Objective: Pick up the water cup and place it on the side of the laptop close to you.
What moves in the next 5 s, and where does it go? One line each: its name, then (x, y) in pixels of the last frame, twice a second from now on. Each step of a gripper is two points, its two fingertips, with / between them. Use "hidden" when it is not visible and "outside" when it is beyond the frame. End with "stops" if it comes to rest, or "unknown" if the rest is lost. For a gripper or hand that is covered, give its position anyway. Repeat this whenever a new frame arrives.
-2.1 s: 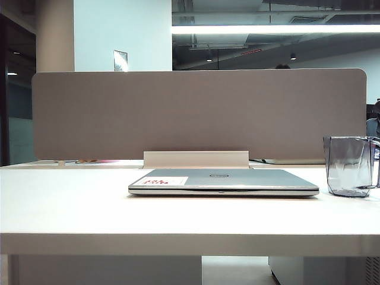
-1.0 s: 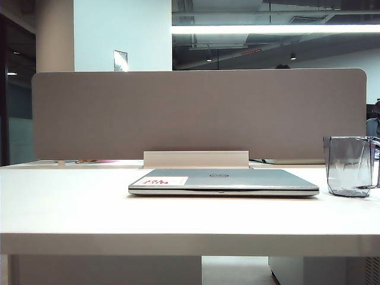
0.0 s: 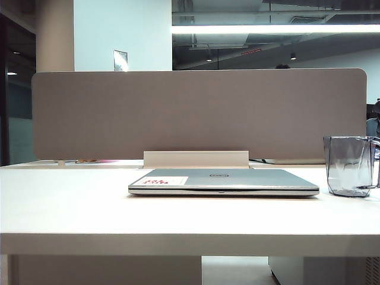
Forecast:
clear plastic cup with handle: (351, 166) (351, 166) (351, 166) (351, 166) (352, 166) (354, 166) (357, 166) stops
robot's right gripper: outside outside outside (362, 166)/(362, 166) (368, 166)/(368, 166) (376, 158)/(376, 158) outside outside outside outside outside

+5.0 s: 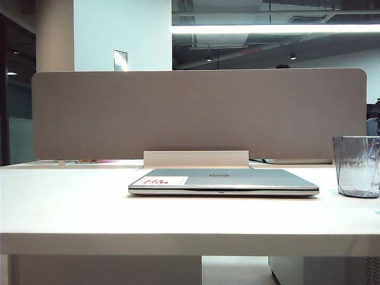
clear plastic cup with handle: (360, 166) (360, 166) (365, 166) (371, 166) (374, 166) (374, 165) (359, 152) (297, 132) (260, 142) (252, 158) (236, 172)
robot's right gripper: outside outside outside outside outside outside outside (320, 115)/(321, 115) (281, 134)/(282, 134) (279, 152)/(280, 152) (264, 165)/(265, 165)

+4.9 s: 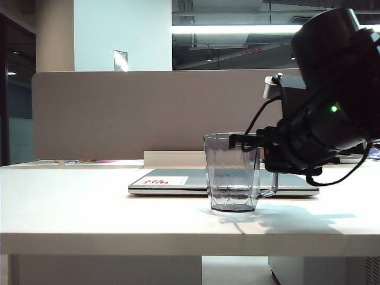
clear plastic cup with handle: (237, 171) (234, 174) (226, 175) (227, 175) (230, 175) (236, 175) stops
robot's right gripper: (266, 164)/(267, 164) (262, 167)/(266, 167) (254, 168)/(258, 168) (251, 169)/(266, 170) (252, 175)/(269, 176) (266, 166)/(283, 167) (260, 185)/(277, 184) (265, 189)/(282, 187) (318, 134)/(318, 134) (368, 104)/(369, 104) outside

